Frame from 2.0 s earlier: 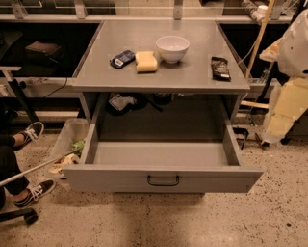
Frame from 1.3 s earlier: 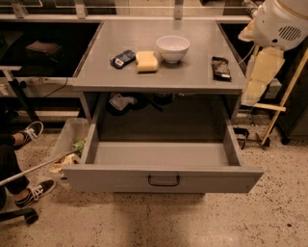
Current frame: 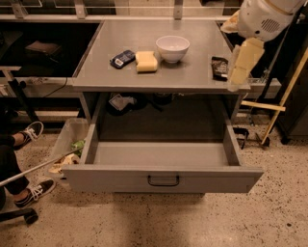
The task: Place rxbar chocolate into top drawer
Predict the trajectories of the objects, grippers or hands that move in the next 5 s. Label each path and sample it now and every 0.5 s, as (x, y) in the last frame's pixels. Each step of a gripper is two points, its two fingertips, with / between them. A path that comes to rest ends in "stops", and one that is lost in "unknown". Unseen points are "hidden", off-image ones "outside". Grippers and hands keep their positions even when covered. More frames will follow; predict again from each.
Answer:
robot gripper: (232, 89)/(222, 29) (212, 85)/(204, 39) (205, 82)/(203, 41) (207, 72)/(210, 28) (206, 74)/(216, 31) (213, 73)/(231, 37) (218, 75)/(239, 41) (215, 80)/(234, 47) (212, 86)/(229, 53) (211, 90)/(224, 59) (211, 89)/(221, 63)

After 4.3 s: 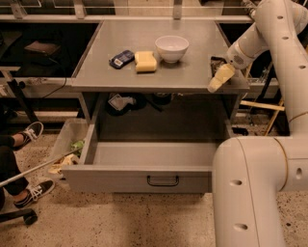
black chocolate rxbar: (220, 68) (219, 71) (218, 74) (217, 76) (216, 77) (218, 74) (226, 64) (237, 55) (252, 48) (264, 47) (267, 50)
robot gripper: (211, 91)/(225, 57) (211, 90)/(222, 62) (211, 89)/(219, 66) (211, 87)/(215, 73) (209, 87)/(212, 78) (211, 83)/(214, 75) (219, 71)/(221, 63) (232, 56)/(233, 50) (253, 39)/(254, 34) (271, 31)/(271, 26) (274, 33)/(274, 29)

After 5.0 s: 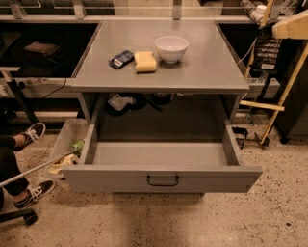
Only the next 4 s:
black chocolate rxbar: (267, 50) (242, 62) (217, 77) (200, 87) (195, 99) (190, 125) (189, 137) (190, 141) (190, 141)
robot gripper: (274, 33)/(274, 29) (248, 48)/(249, 43) (222, 64)/(223, 59) (205, 75)/(205, 71) (197, 87)/(198, 83) (188, 115)/(189, 111) (186, 127)/(188, 124) (187, 131)/(189, 127) (187, 131)/(189, 127)

